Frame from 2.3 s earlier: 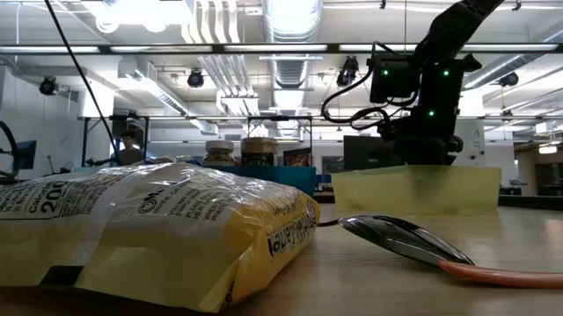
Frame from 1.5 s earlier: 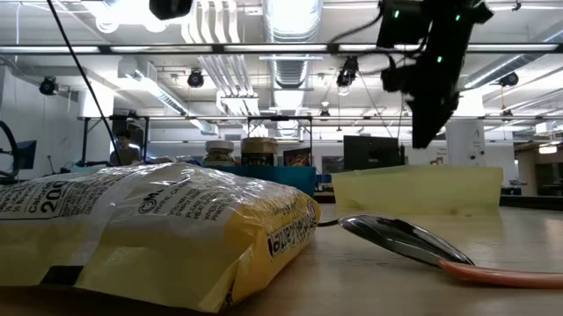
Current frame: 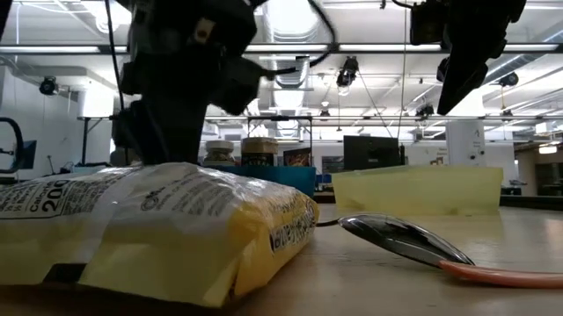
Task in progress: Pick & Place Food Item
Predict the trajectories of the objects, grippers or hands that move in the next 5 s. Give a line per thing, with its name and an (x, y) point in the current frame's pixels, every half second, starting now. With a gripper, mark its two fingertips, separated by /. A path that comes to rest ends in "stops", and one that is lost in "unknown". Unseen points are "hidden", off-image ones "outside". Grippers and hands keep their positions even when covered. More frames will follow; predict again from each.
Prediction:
yellow snack bag: (148, 230) (148, 226) (149, 232) (149, 232) (149, 233) (150, 233) (193, 208) (214, 106) (197, 90) (176, 101) (172, 121)
robot's left gripper: (171, 190)/(184, 173) (164, 198)/(190, 169) (151, 204)/(174, 178) (156, 204)/(181, 177) (178, 214)/(203, 186) (181, 218)/(195, 200) (202, 185)/(202, 185) (233, 41)/(233, 41) (199, 17)/(199, 17) (185, 60)/(185, 60) (178, 81)/(178, 81)
robot's right gripper: (445, 98)/(441, 115) (444, 101)/(440, 117) (448, 106)/(443, 122) (448, 111)/(444, 126) (448, 110)/(443, 125) (448, 110)/(444, 125) (449, 110)/(444, 126) (450, 111)/(445, 126) (451, 112)/(446, 127) (449, 112)/(444, 127) (451, 120)/(448, 133)

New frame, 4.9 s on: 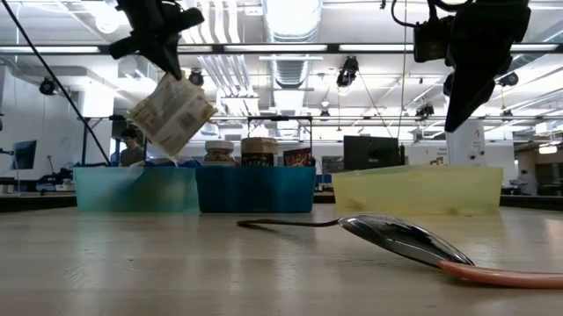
yellow snack bag: (172, 116) (171, 144) (167, 164) (164, 167) (166, 162) stops
robot's left gripper: (180, 78)/(180, 78) (180, 94)/(180, 94) (159, 150)/(159, 150) (158, 150)/(163, 148) (175, 126)/(190, 116) (215, 60)/(216, 43) (248, 89)/(246, 75) (298, 128)/(286, 127) (289, 174)/(262, 182) (295, 198)/(260, 214) (297, 210)/(275, 223)
robot's right gripper: (451, 117)/(448, 131) (445, 120)/(443, 135) (445, 117)/(444, 134) (446, 117)/(443, 134) (455, 113)/(449, 133) (456, 100)/(444, 124) (441, 80)/(430, 111) (444, 77)/(434, 110) stops

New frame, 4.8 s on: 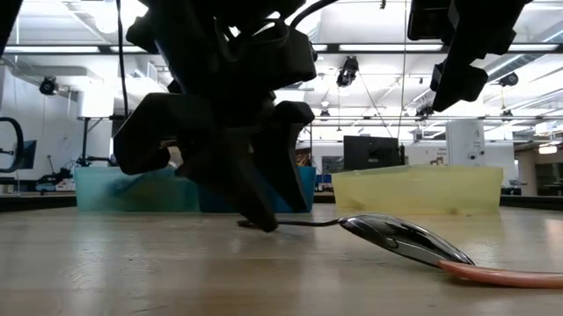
silver metal spoon: (369, 234) (373, 233) (376, 231) (366, 209) (349, 144) (333, 78) hidden hidden hidden hidden hidden
robot's left gripper: (301, 207)/(271, 226) (288, 224)/(275, 231) (286, 229)/(275, 235) (281, 214)/(281, 214) (288, 161)/(288, 161) (312, 89)/(312, 89) (334, 2)/(334, 2) outside outside outside outside
robot's right gripper: (447, 76)/(436, 110) (447, 76)/(437, 110) (447, 77)/(437, 111) (447, 77)/(437, 111) (416, 54)/(414, 92) outside/(405, 14) outside/(384, 9) outside outside outside outside

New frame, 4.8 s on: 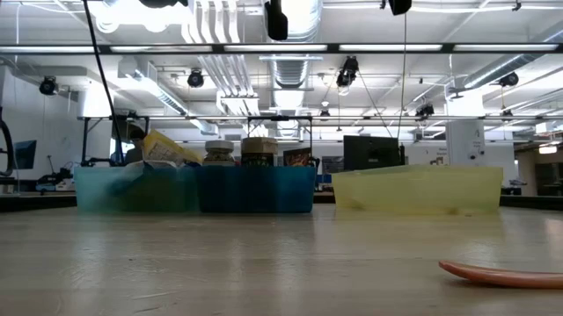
silver metal spoon: hidden hidden hidden hidden (397, 53) (400, 101) (404, 161) (406, 189) (406, 197) (406, 201) (406, 204)
robot's right gripper: outside outside outside outside (380, 23)/(380, 23) (399, 106)/(399, 106) (407, 170)/(407, 170) (399, 187)/(399, 187) (402, 199)/(402, 199) (403, 200)/(404, 200) (398, 195)/(410, 199)

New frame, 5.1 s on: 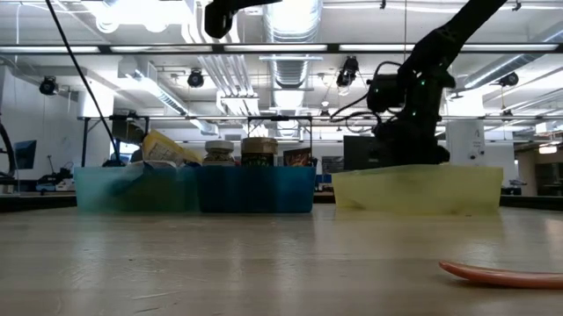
wooden spoon with orange handle: (550, 280) (550, 280) (550, 280) (550, 280) (550, 280) (550, 280) (551, 280) (554, 281) (543, 203) (510, 57) (454, 36)
robot's left gripper: outside (277, 11)/outside (275, 17)/outside (258, 36)/outside (243, 54)/(251, 8) (239, 58)/(246, 13) stops
robot's right gripper: (398, 189)/(411, 194) (421, 116)/(418, 134) (537, 15)/(501, 49) outside outside outside outside outside outside outside (463, 41)/(463, 41)

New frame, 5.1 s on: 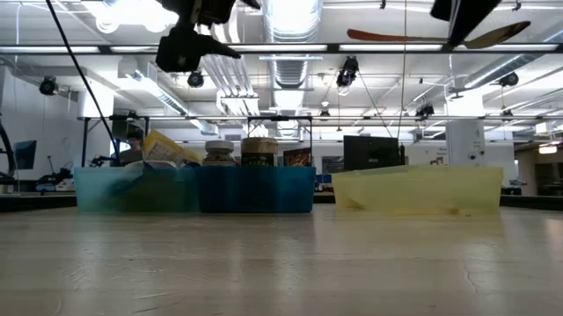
wooden spoon with orange handle: (442, 38) (401, 25) (397, 15) (392, 6) (393, 4) (389, 12) hidden hidden hidden hidden hidden
robot's left gripper: (238, 56)/(256, 9) (272, 24)/outside (292, 10)/outside (286, 7)/outside outside outside outside outside outside outside outside
robot's right gripper: (459, 43)/(459, 43) (412, 34)/(412, 34) (409, 11)/(409, 12) (382, 5)/(382, 5) (382, 8)/(381, 8) (376, 16)/(376, 16) (378, 6)/(378, 7) outside outside outside outside

